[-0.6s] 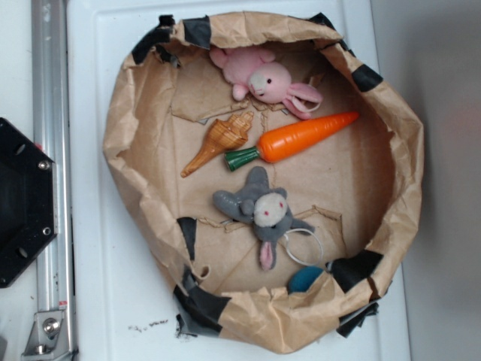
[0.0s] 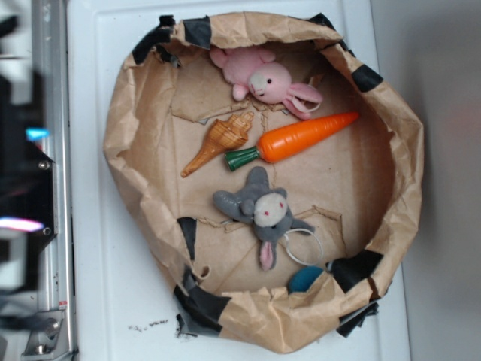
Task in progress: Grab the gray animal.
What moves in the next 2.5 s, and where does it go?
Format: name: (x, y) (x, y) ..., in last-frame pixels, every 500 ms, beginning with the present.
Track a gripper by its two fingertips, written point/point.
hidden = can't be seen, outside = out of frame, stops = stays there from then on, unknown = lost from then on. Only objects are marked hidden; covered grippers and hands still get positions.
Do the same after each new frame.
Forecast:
gray plush bunny: (263, 214) (263, 214) (263, 214) (268, 219) (271, 226) (279, 215)
robot's right gripper: (47, 126)/(33, 242) (277, 137)/(246, 219) (283, 159)/(239, 221) (287, 204)/(255, 245) (265, 236)/(245, 267) (259, 224)/(242, 258)

